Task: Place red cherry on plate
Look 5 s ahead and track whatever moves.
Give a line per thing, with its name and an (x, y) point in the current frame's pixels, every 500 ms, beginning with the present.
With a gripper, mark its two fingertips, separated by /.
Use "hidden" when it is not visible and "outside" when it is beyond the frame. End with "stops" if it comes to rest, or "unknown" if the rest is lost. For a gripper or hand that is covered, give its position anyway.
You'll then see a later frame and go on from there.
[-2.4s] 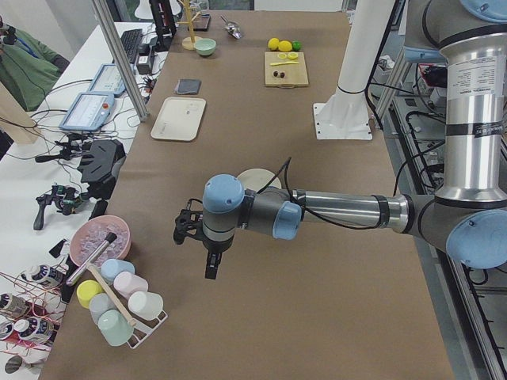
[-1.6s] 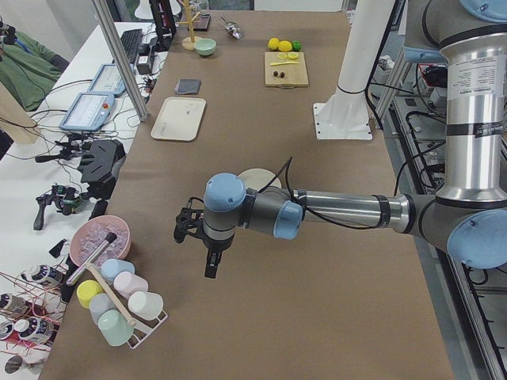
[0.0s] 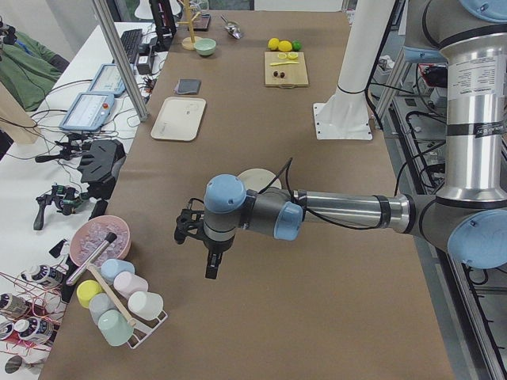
round cream plate: (259, 188) (259, 188) (259, 188) (259, 188) (259, 188) (259, 188) (259, 188) (259, 188) (258, 187) (258, 187) (253, 179)
robot's left gripper: (212, 273)/(219, 245) (212, 273)/(219, 245) (212, 273)/(219, 245) (212, 273)/(218, 244) (211, 264)/(218, 236) (217, 232)/(224, 205) (224, 219)/(233, 196) (235, 214)/(240, 192) (248, 212)/(254, 193) (249, 213)/(255, 197) (254, 204)/(254, 203)

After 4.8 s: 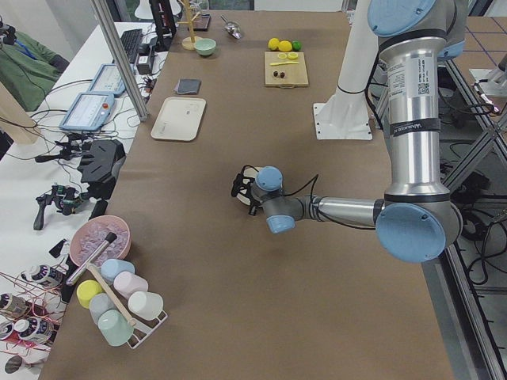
round cream plate: (257, 187) (246, 165) (235, 143) (242, 127) (254, 114) (258, 116) stops
robot's left gripper: (252, 208)/(254, 201) (253, 201)/(254, 200) (232, 171)/(232, 171) (231, 133)/(231, 132) (256, 128)/(256, 128) (260, 132)/(260, 131) (247, 133)/(248, 119) (233, 136)/(233, 119) (227, 139)/(230, 123) stops
robot's right gripper: outside outside outside outside outside outside (250, 13)/(250, 9) (259, 42)/(260, 37) (270, 64)/(271, 57) (273, 74)/(273, 67) (276, 78)/(276, 71)

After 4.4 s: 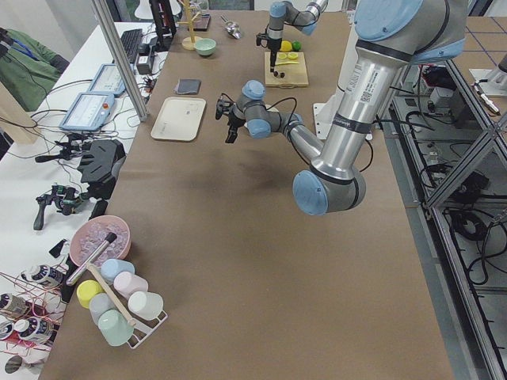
dark red cherry: (276, 74) (276, 74) (276, 74) (274, 73) (270, 71) (266, 70) (259, 83) hidden hidden hidden hidden
dark red cherry: (282, 75) (282, 75) (282, 75) (280, 75) (276, 75) (272, 75) (267, 93) (267, 104) hidden hidden hidden
robot's left gripper: (228, 142)/(230, 126) (227, 142)/(229, 126) (228, 141)/(230, 126) (228, 143)/(230, 127) (228, 143)/(230, 127) (227, 145)/(229, 129) (226, 148)/(228, 133) (226, 149)/(228, 134) (225, 151)/(227, 136) stops
robot's right gripper: (272, 73)/(273, 66) (276, 78)/(276, 70) (274, 76)/(275, 72) (274, 76)/(274, 74) (269, 69)/(270, 67) (262, 74)/(263, 73) (257, 92)/(257, 91) (260, 106)/(261, 104) (262, 115)/(262, 113) (260, 116)/(261, 111) (252, 97)/(254, 89)

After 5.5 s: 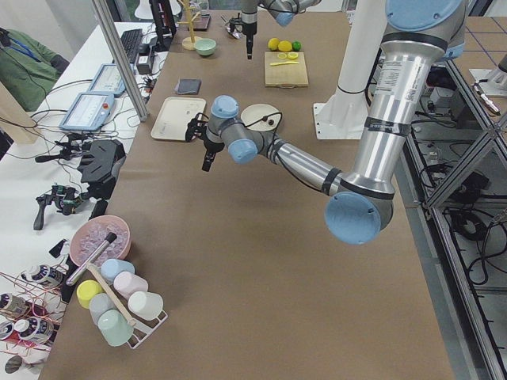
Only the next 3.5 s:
robot's left gripper: (207, 169)/(213, 151) (184, 196)/(196, 176) (186, 235)/(199, 211) (202, 259)/(213, 232) stops
robot's right gripper: (250, 62)/(250, 54) (251, 32)/(249, 24) (257, 12)/(255, 6) (259, 7)/(258, 1) (257, 1)/outside stops

